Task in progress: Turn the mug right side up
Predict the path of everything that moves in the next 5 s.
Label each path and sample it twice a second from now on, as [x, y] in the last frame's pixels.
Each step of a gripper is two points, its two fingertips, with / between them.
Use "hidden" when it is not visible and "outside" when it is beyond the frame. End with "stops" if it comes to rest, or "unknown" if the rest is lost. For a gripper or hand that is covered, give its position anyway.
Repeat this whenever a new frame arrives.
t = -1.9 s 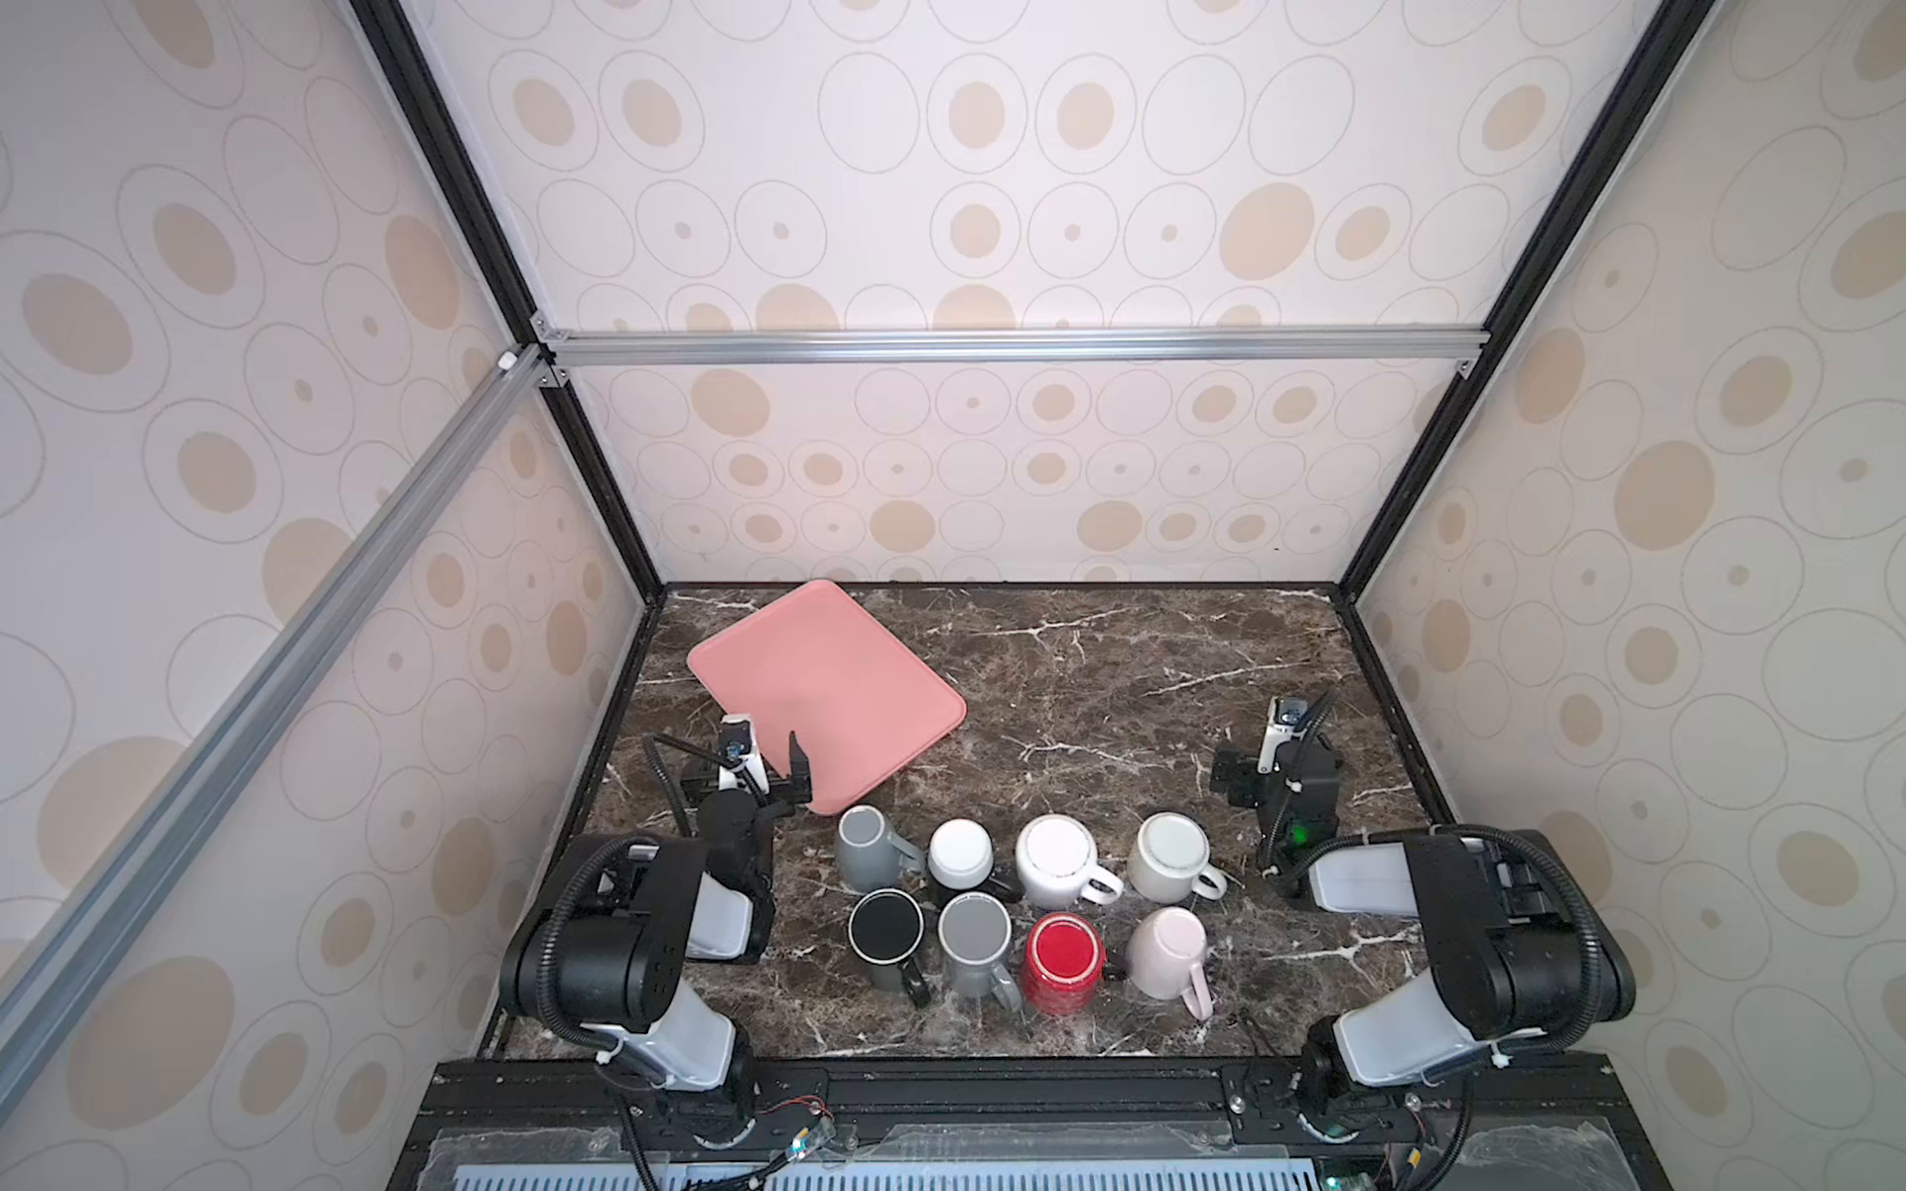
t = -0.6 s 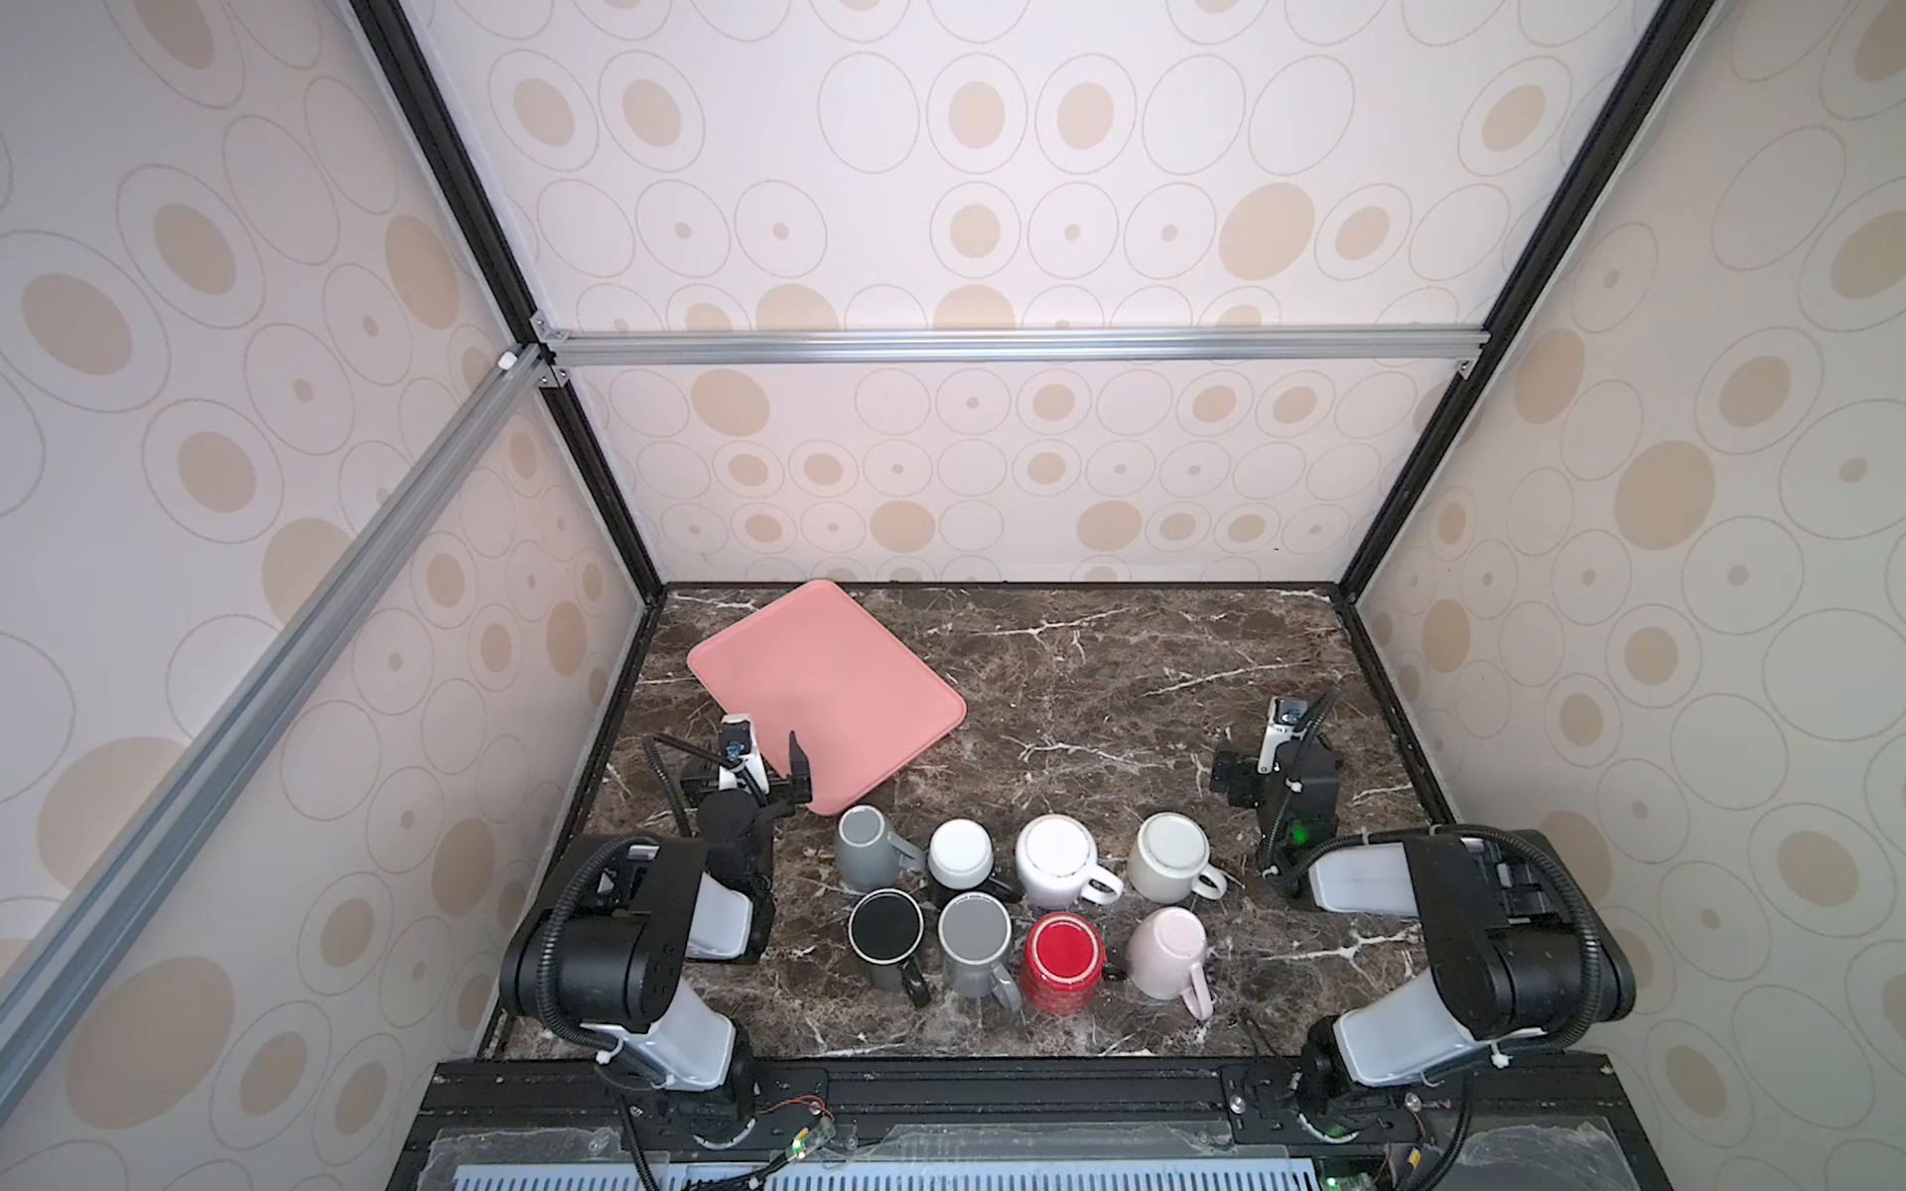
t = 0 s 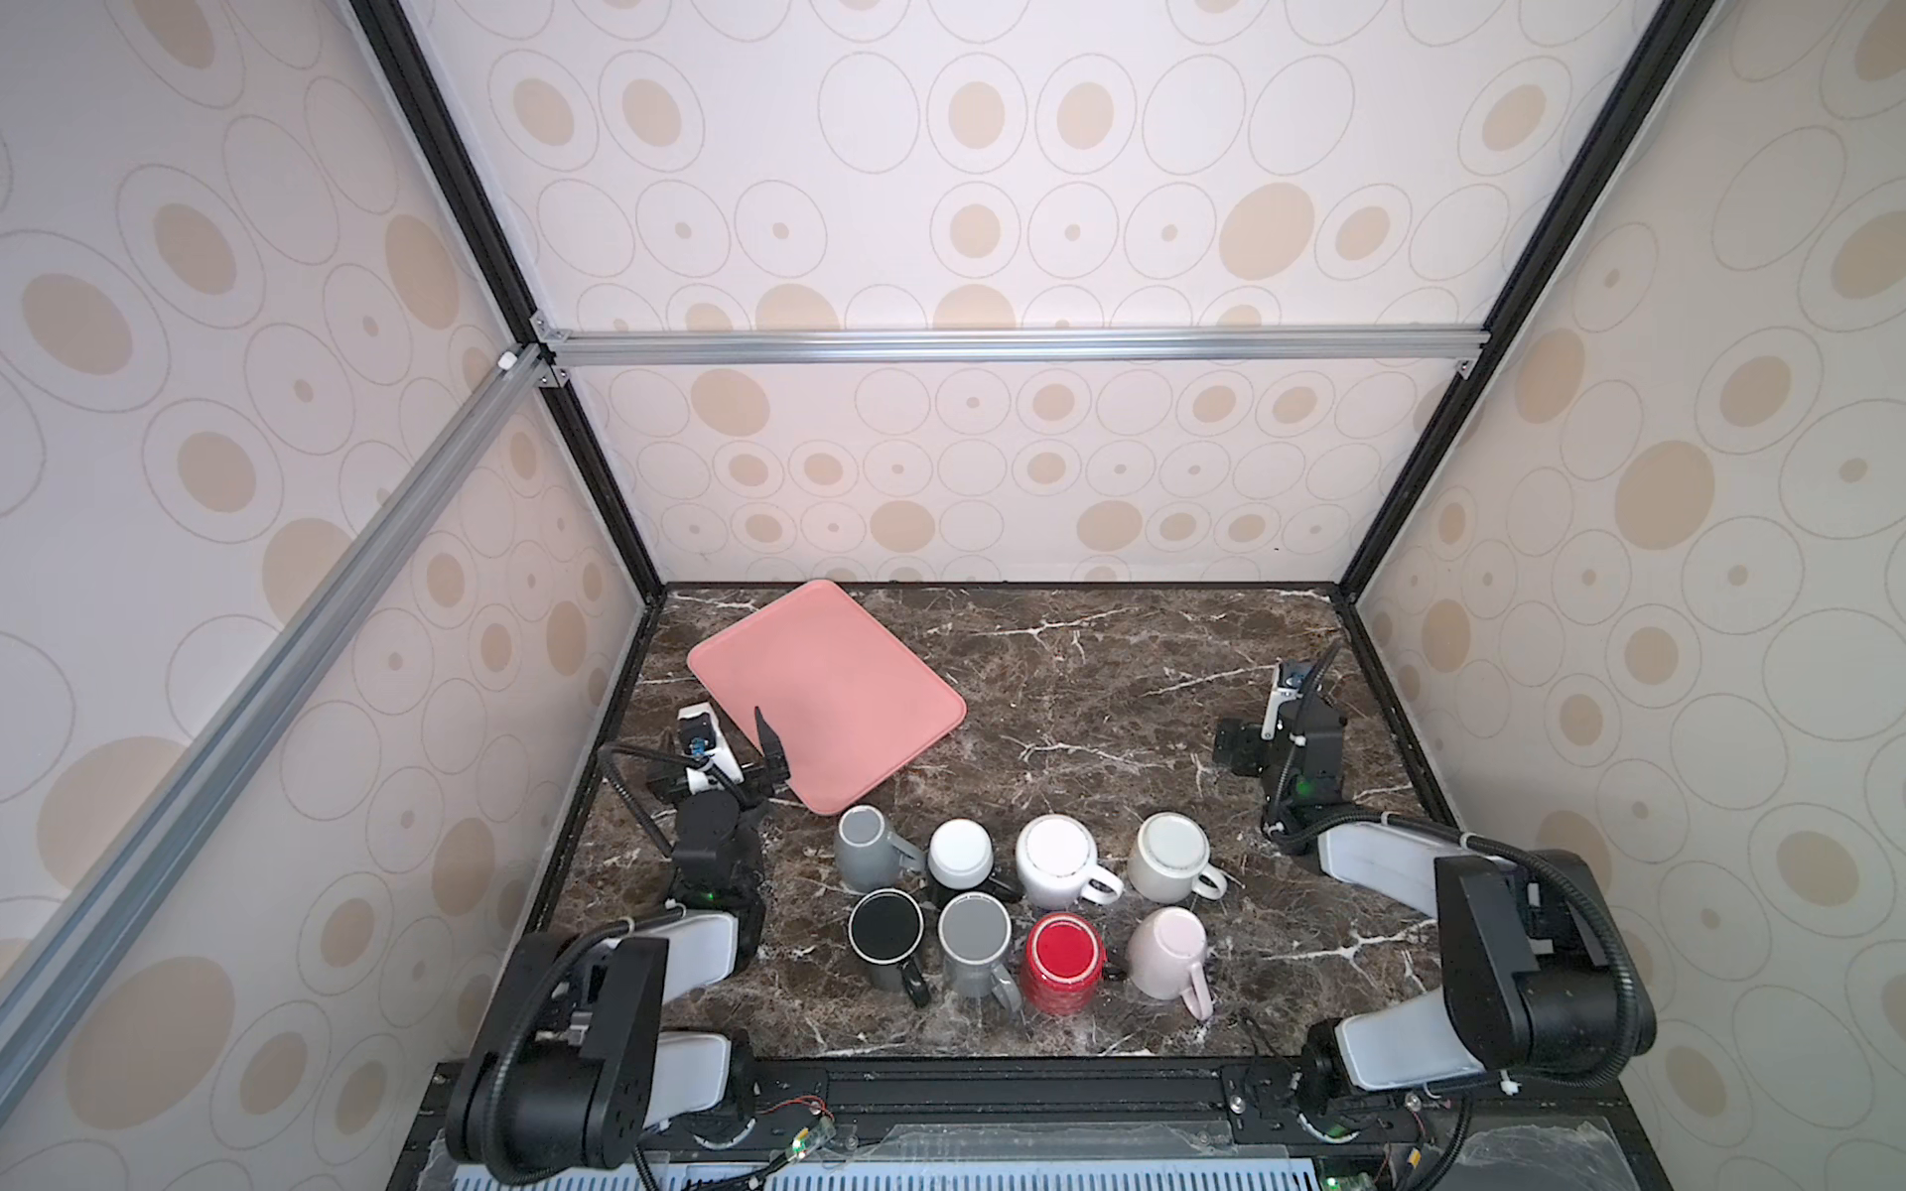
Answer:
pink tray: [825, 694] [825, 694] [825, 694] [825, 694] [825, 694] [825, 694] [839, 704] [885, 710] [939, 721] [990, 740] [1001, 744]
left gripper: [694, 718]/[756, 706] [682, 700]/[718, 727] [739, 683]/[769, 684] [768, 688]/[797, 679] [777, 707]/[811, 698] [780, 713]/[818, 702] [780, 712]/[819, 700] [782, 712]/[819, 701] [790, 713]/[827, 711] [802, 714]/[840, 724] [804, 715]/[843, 727]
right gripper: [1221, 718]/[1269, 715] [1260, 721]/[1287, 700] [1141, 735]/[1167, 706] [1047, 737]/[1072, 705] [972, 729]/[991, 699] [934, 725]/[952, 699] [951, 715]/[963, 696] [1008, 698]/[1017, 685] [1067, 683]/[1077, 670] [1118, 670]/[1130, 655] [1127, 709]/[1139, 690]

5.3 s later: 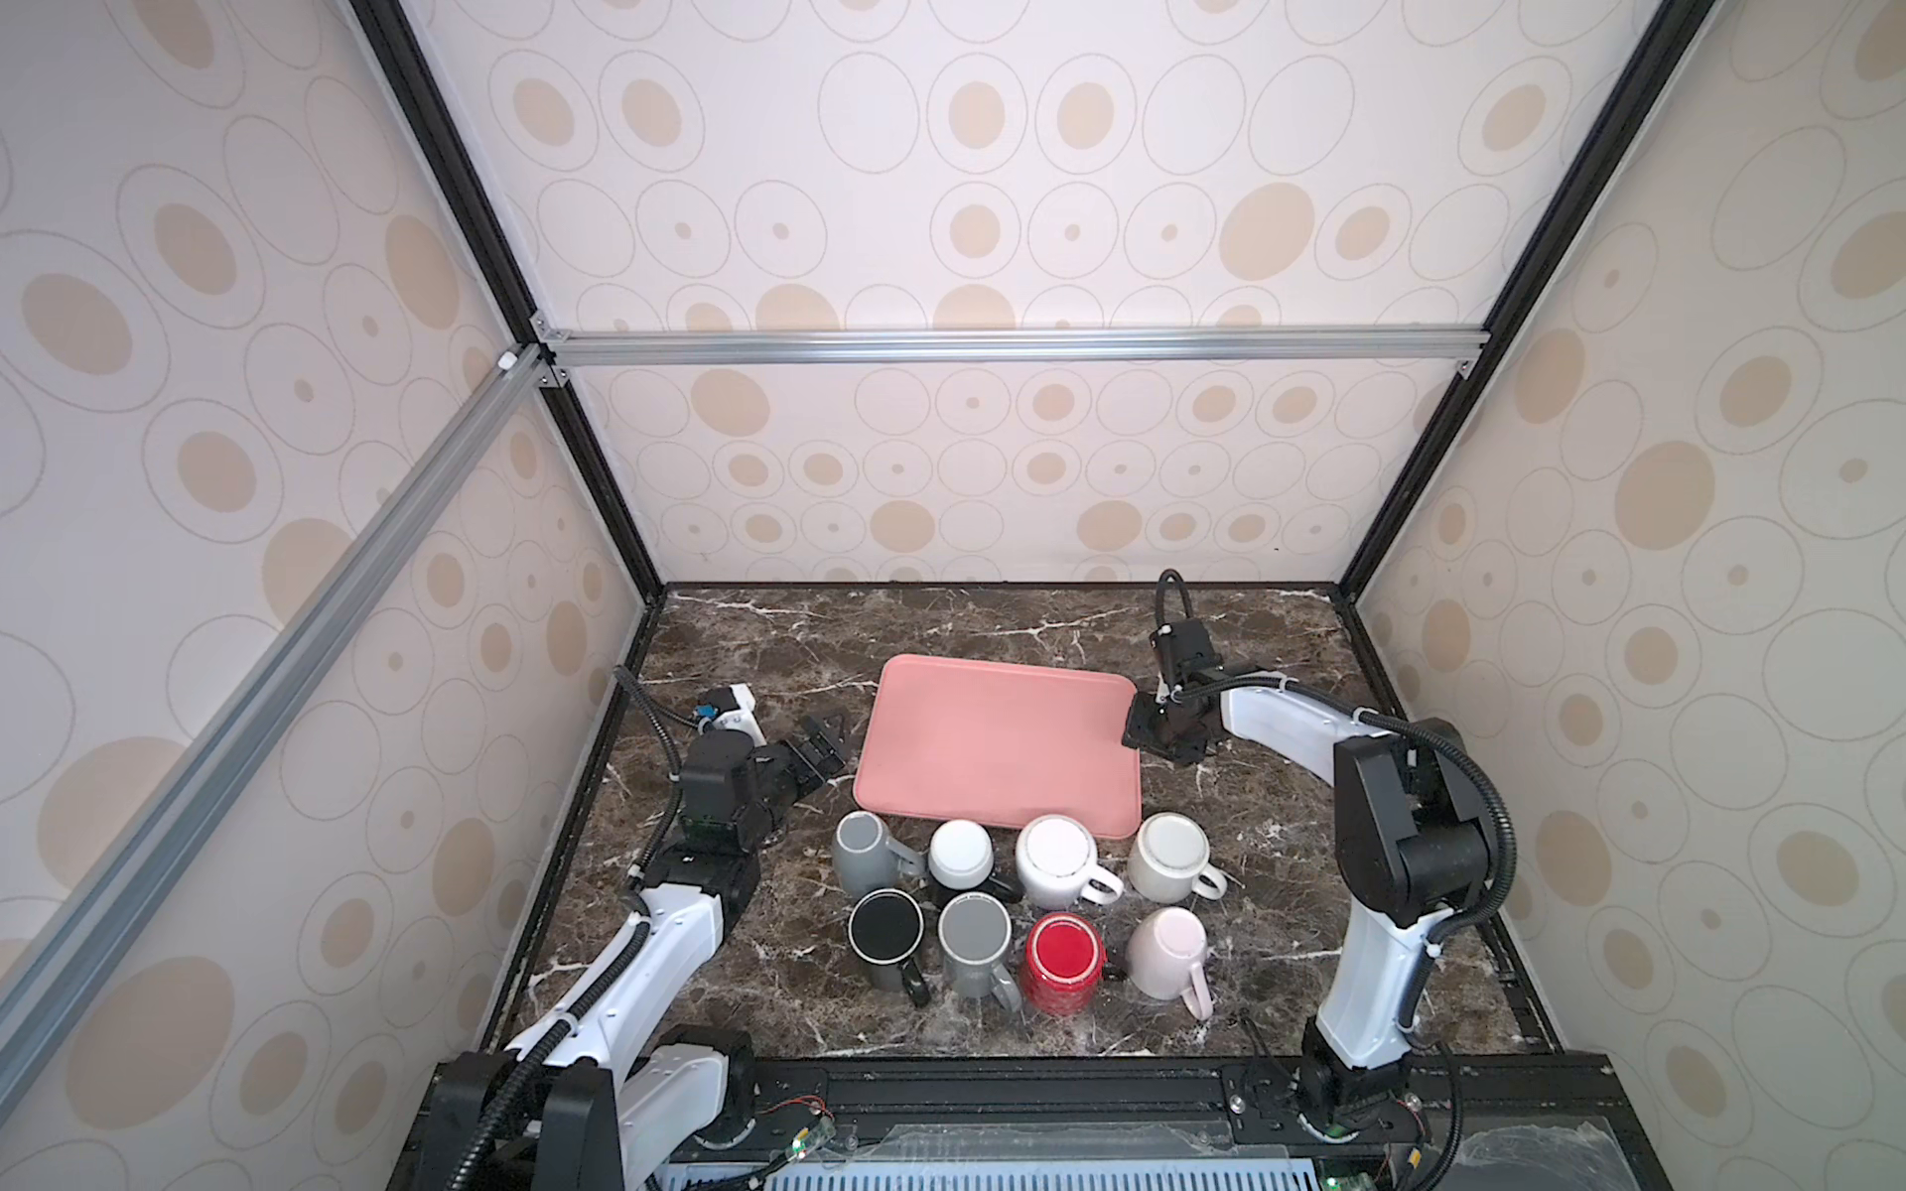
right gripper: [1126, 741]/[1138, 718] [1126, 729]/[1135, 708] [1126, 716]/[1133, 699] [1126, 713]/[1132, 698] [1140, 698]/[1146, 674] [1153, 782]/[1161, 743] [1162, 894]/[1171, 856] [1166, 972]/[1176, 939] [1166, 987]/[1181, 961] [1166, 990]/[1184, 973] [1164, 990]/[1181, 980]

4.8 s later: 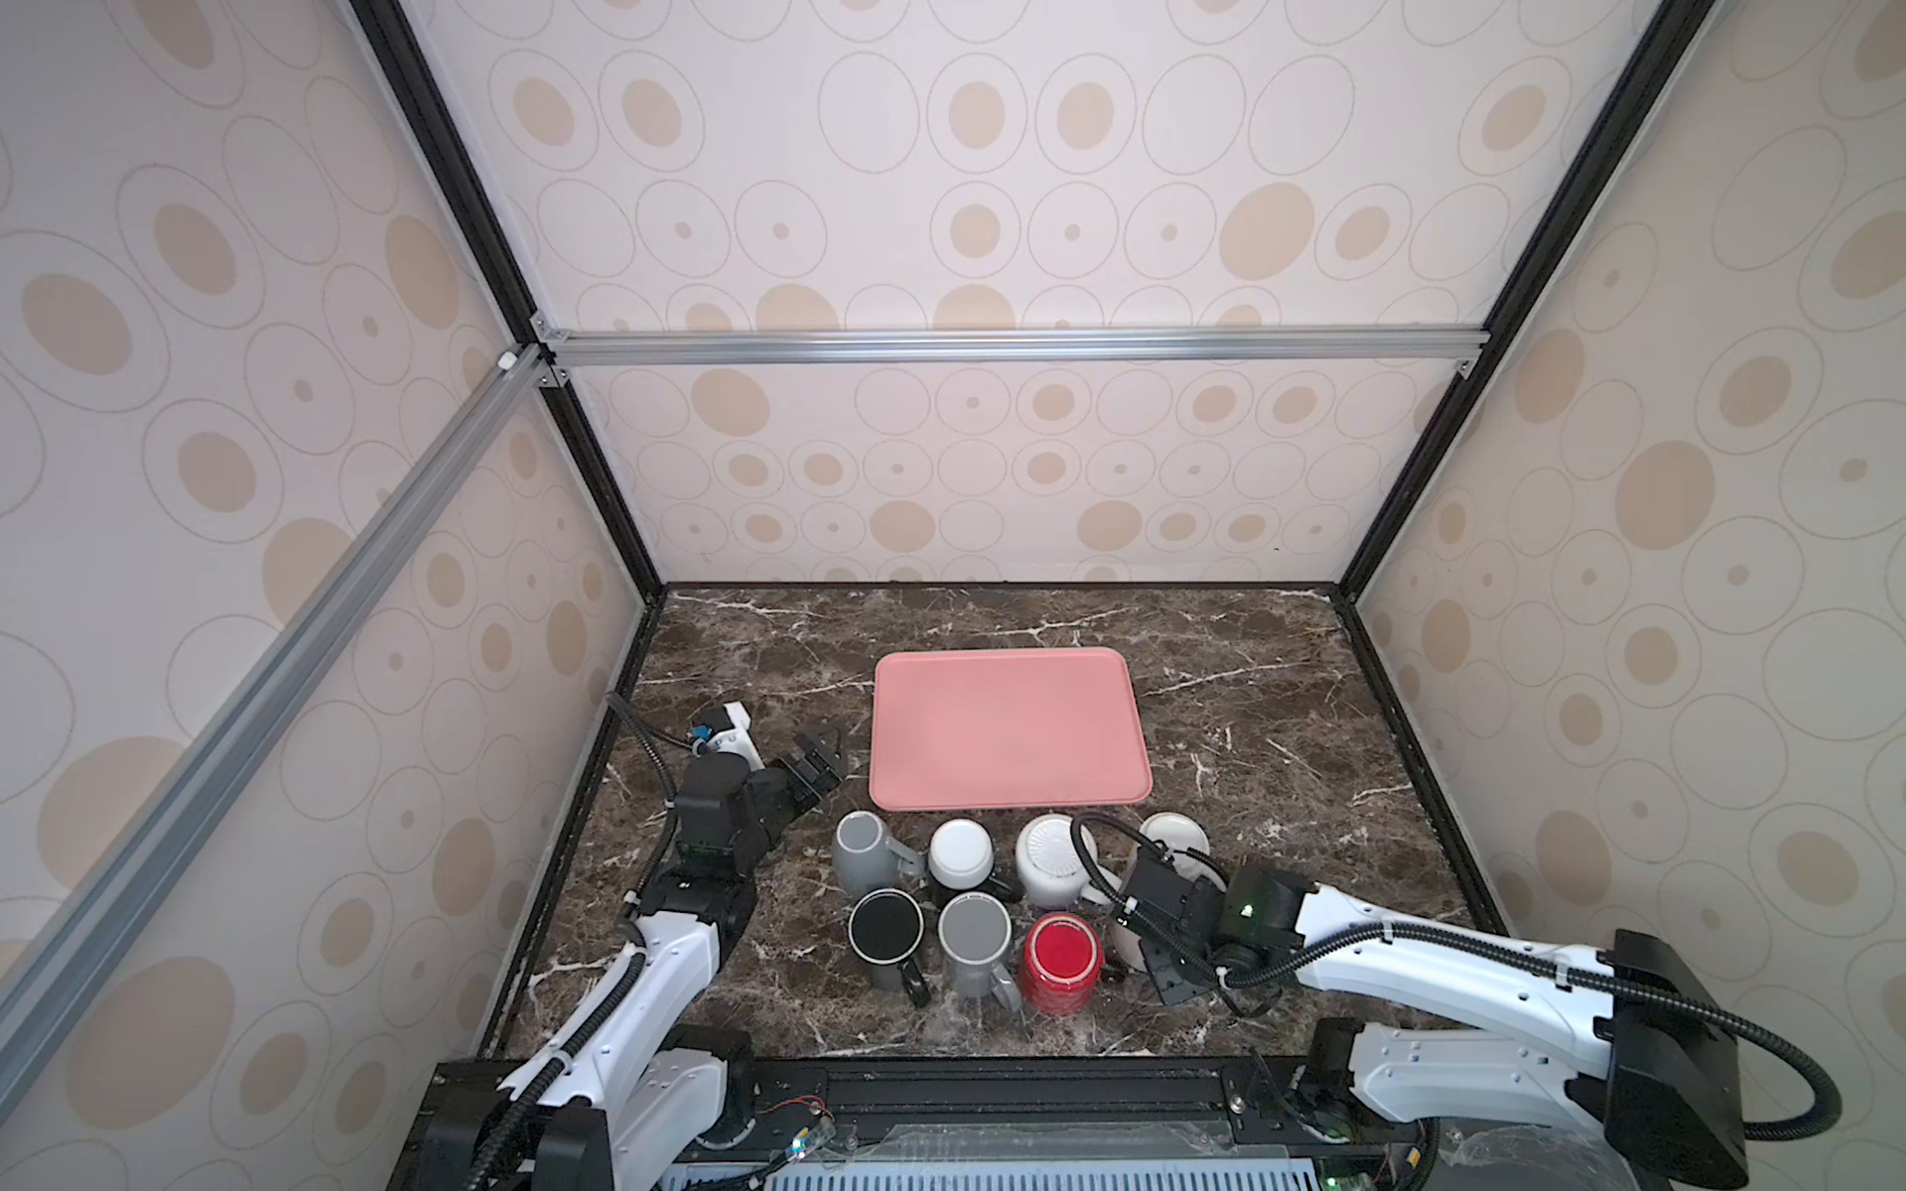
pale pink mug: [1150, 935] [1150, 935] [1150, 933] [1153, 888] [1110, 793] [1008, 662] [972, 624] [963, 617] [967, 623] [979, 625] [944, 597]
left gripper: [798, 735]/[840, 750] [798, 735]/[840, 750] [798, 735]/[840, 750] [798, 729]/[841, 744] [810, 719]/[852, 724] [845, 706]/[880, 693] [909, 687]/[933, 691] [930, 676]/[947, 685] [937, 670]/[949, 678] [950, 668]/[959, 674] [929, 634]/[938, 642]
right gripper: [1164, 992]/[1182, 980] [1164, 989]/[1180, 980] [1164, 986]/[1177, 977] [1171, 943]/[1181, 934] [1126, 846]/[1135, 838] [1010, 707]/[1019, 701] [965, 673]/[974, 667] [954, 669]/[963, 663] [957, 677]/[967, 670] [968, 686]/[982, 675] [1017, 716]/[1038, 704]

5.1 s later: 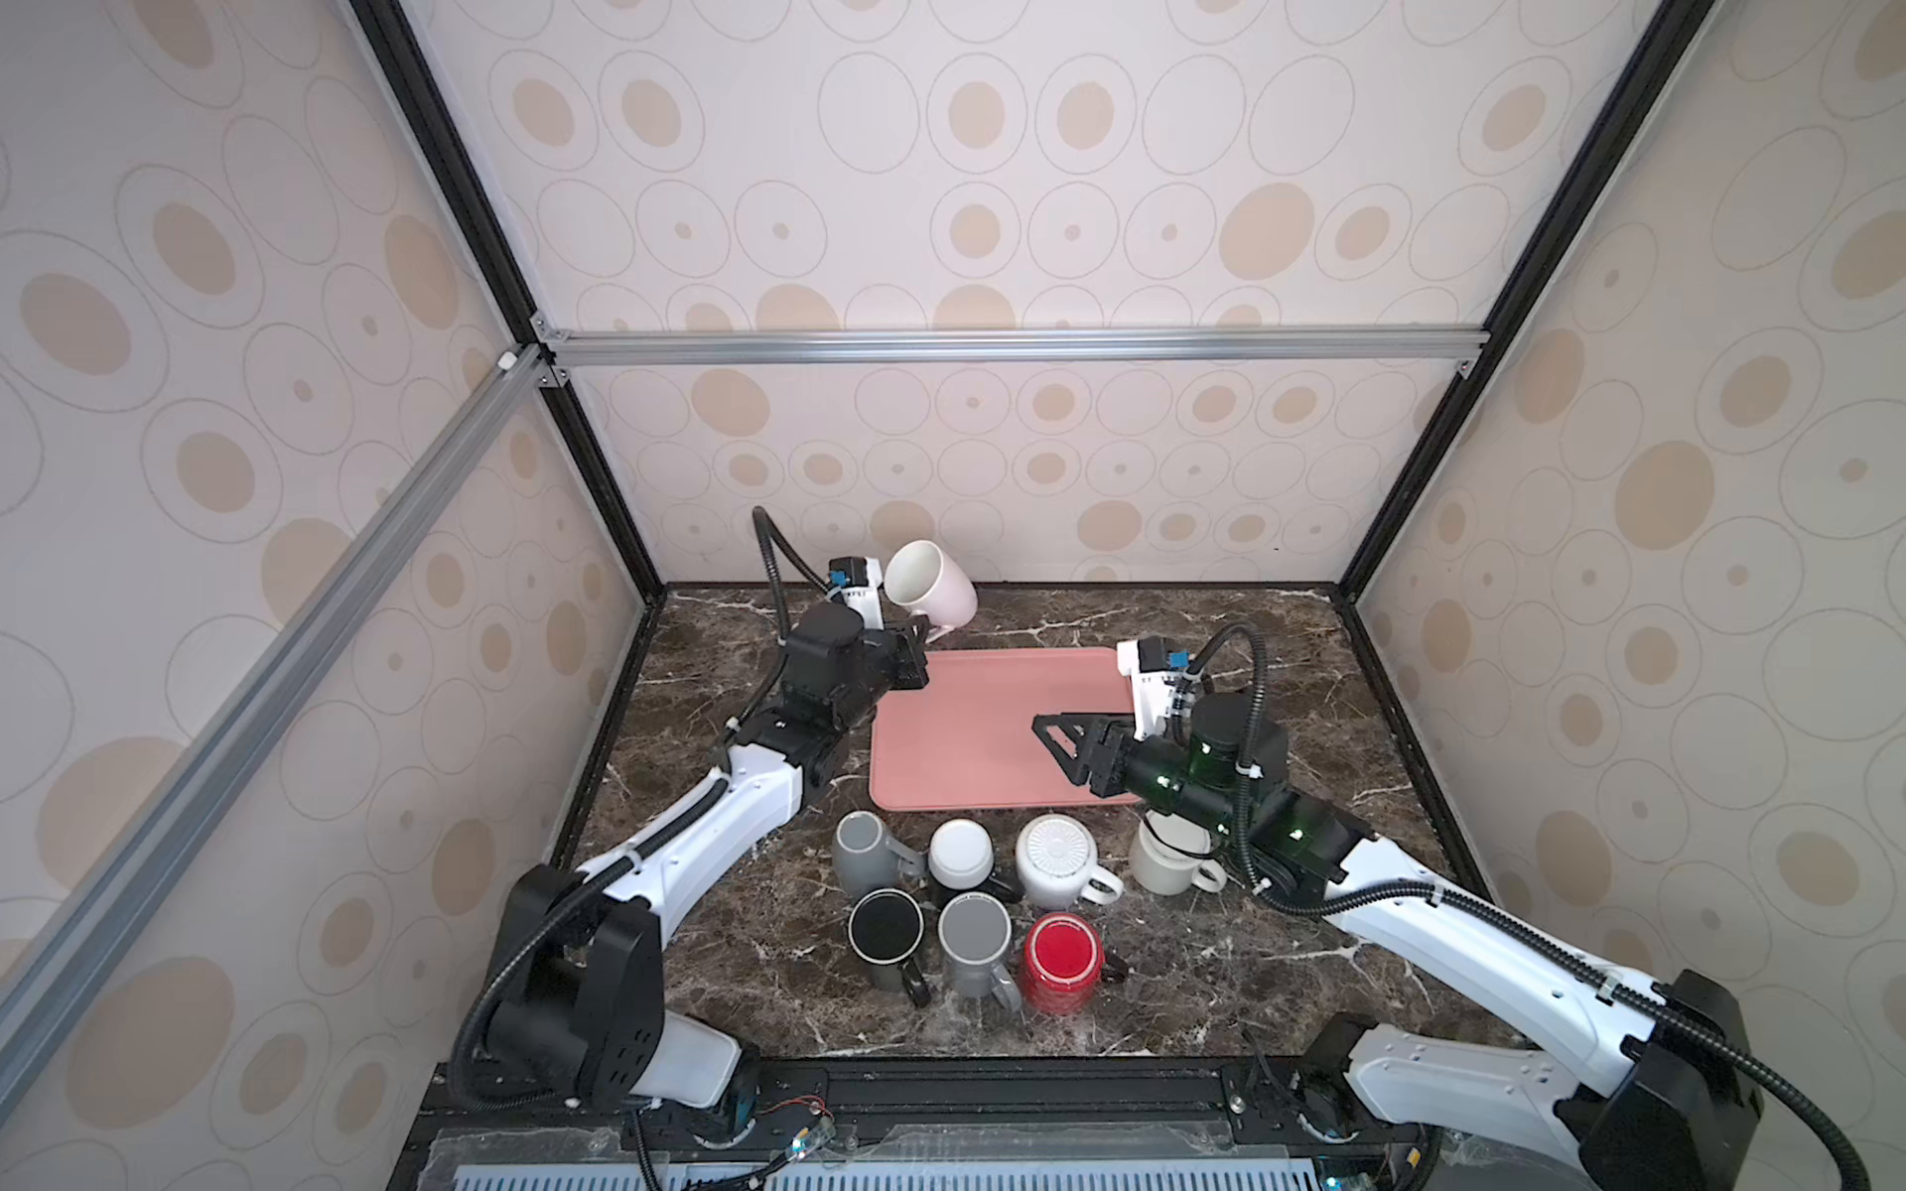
pale pink mug: [929, 587] [892, 647] stops
left gripper: [920, 622]/[929, 631] [892, 663]/[904, 666] [896, 671]/[908, 674] [893, 669]/[909, 672] [885, 638]/[914, 637] [893, 625]/[918, 616] [889, 676]/[912, 670] [890, 687]/[914, 681] stops
right gripper: [1033, 727]/[1057, 715] [1060, 745]/[1086, 736] [1070, 759]/[1097, 751] [1073, 760]/[1100, 754] [1078, 771]/[1105, 761] [1108, 818]/[1130, 799] [1151, 857]/[1165, 825] [1162, 854]/[1178, 821] [1150, 860]/[1173, 834] [1162, 878]/[1178, 852] [1143, 887]/[1163, 865]

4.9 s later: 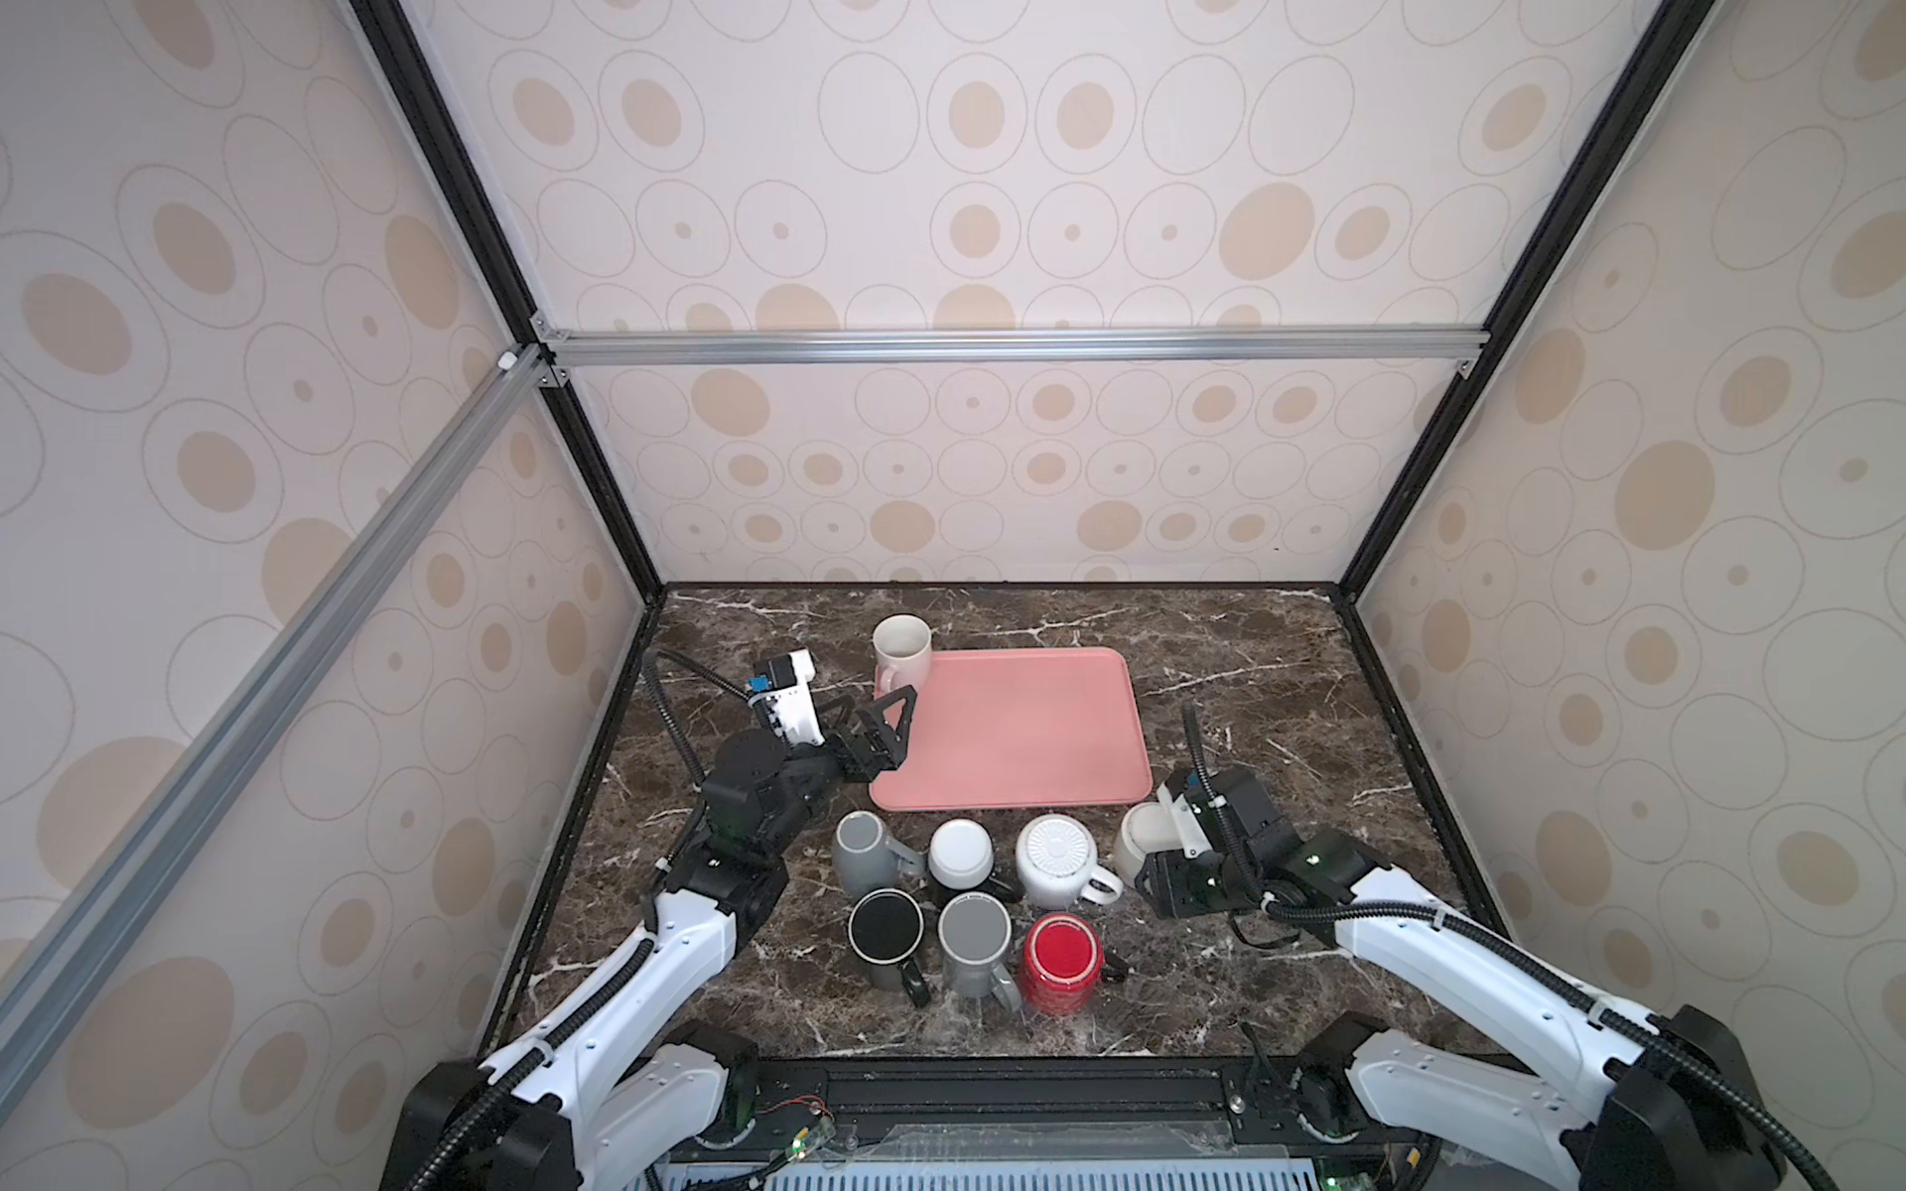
white mug with red interior: [1155, 849] [1153, 846] [1160, 842] [1167, 836] [1145, 776] [1063, 653] [983, 596] [955, 605] [926, 613] [947, 634] [950, 607]
left gripper: [894, 694]/[917, 691] [894, 694]/[917, 694] [895, 694]/[919, 694] [898, 693]/[921, 694] [905, 688]/[929, 691] [918, 681]/[942, 687] [922, 674]/[945, 683] [920, 671]/[938, 678] [917, 667]/[932, 673] [935, 682]/[947, 688] [944, 649]/[953, 658]
right gripper: [1141, 887]/[1162, 863] [1153, 887]/[1167, 872] [1154, 885]/[1167, 874] [1163, 884]/[1173, 875] [1150, 828]/[1160, 819] [1067, 704]/[1079, 695] [988, 647]/[1000, 638] [965, 657]/[977, 648] [941, 667]/[953, 658] [971, 688]/[995, 676] [1075, 735]/[1111, 724]

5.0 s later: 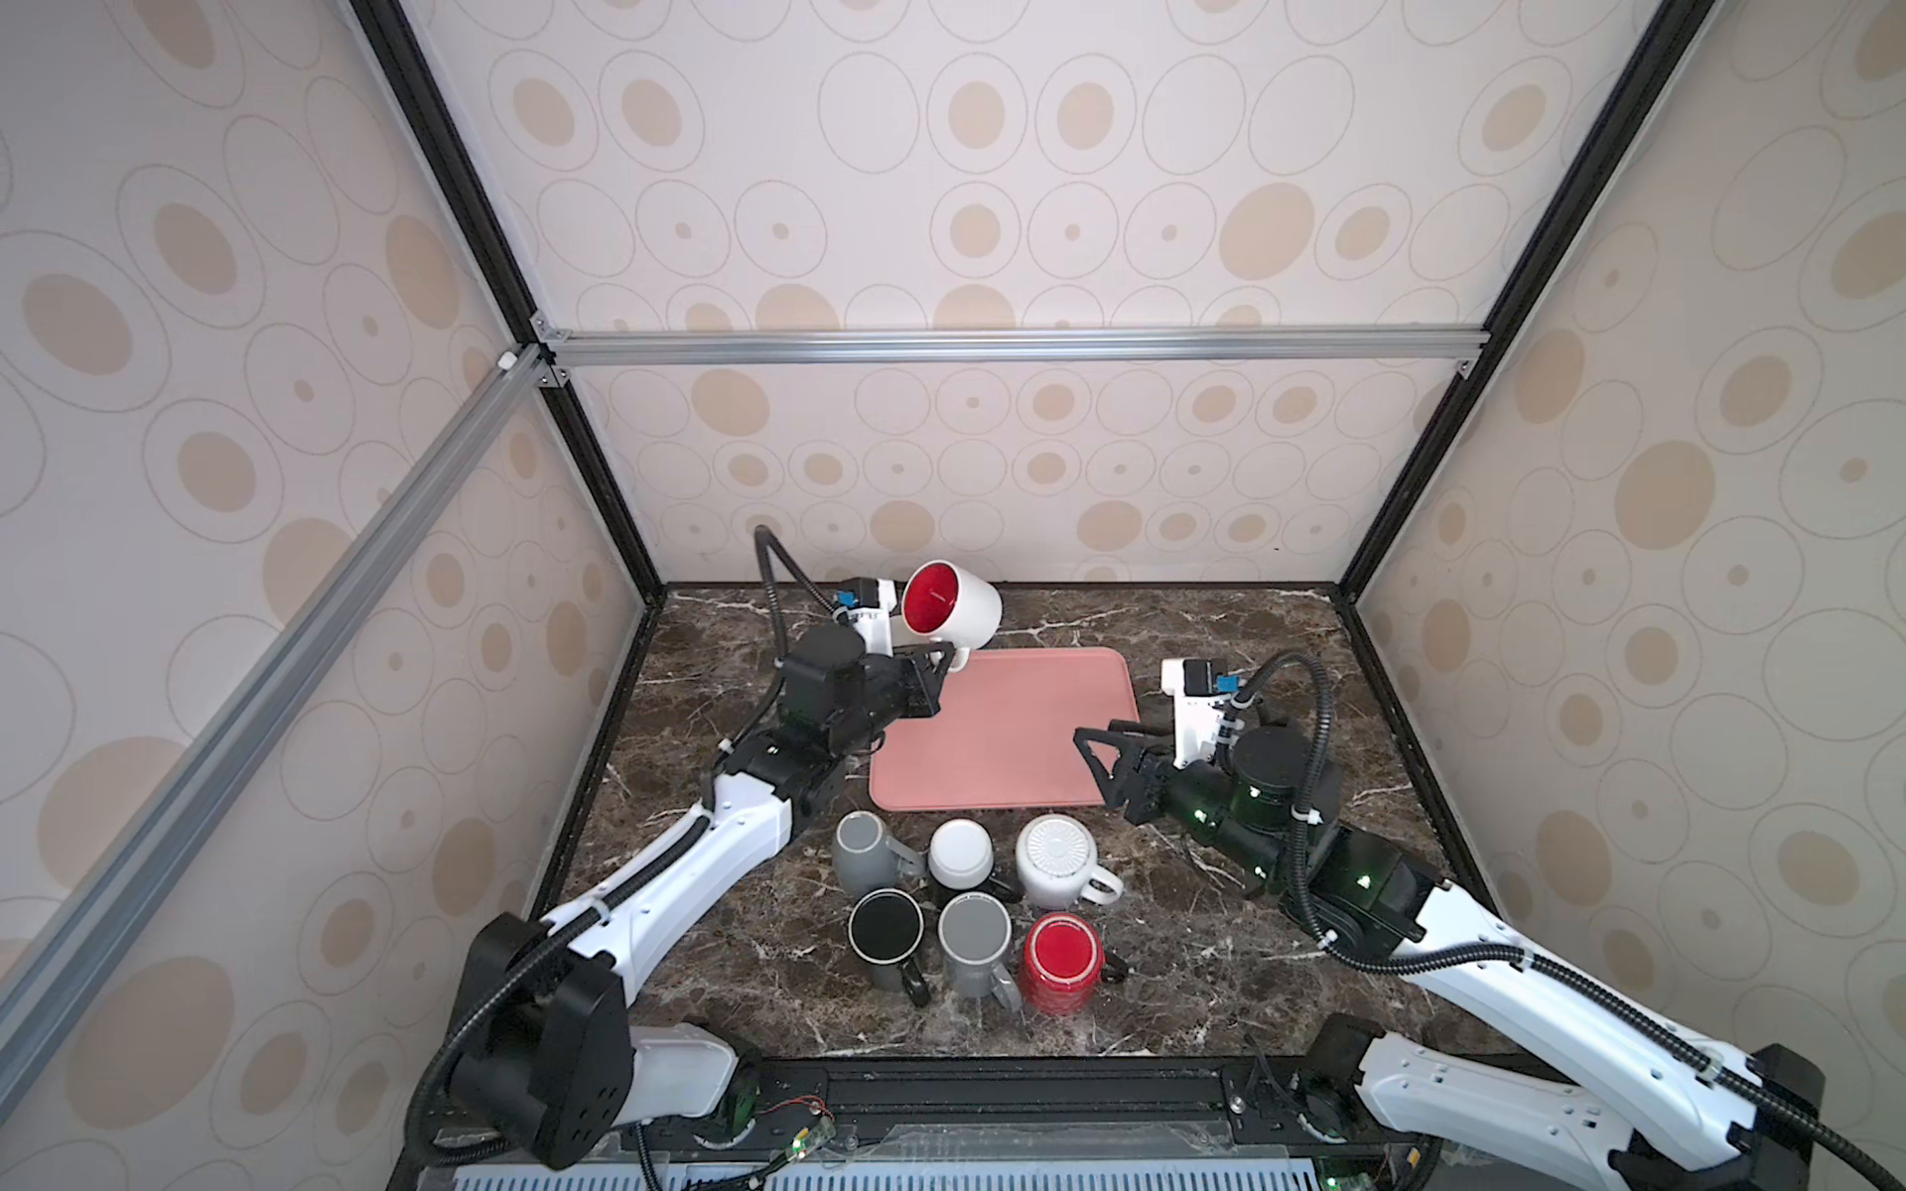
white mug with red interior: [950, 607] [977, 649] stops
left gripper: [944, 649]/[953, 658] [977, 670]/[989, 673] [986, 682]/[998, 685] [977, 682]/[989, 685] [977, 679]/[995, 682] [972, 649]/[1000, 655] [978, 641]/[1010, 644] [956, 682]/[995, 679] [950, 697]/[992, 694] stops
right gripper: [1075, 735]/[1111, 724] [1132, 747]/[1173, 741] [1162, 759]/[1206, 750] [1162, 768]/[1206, 759] [1162, 771]/[1206, 762] [1159, 781]/[1201, 772] [1142, 824]/[1181, 817] [1090, 890]/[1123, 872] [1078, 896]/[1108, 875] stops

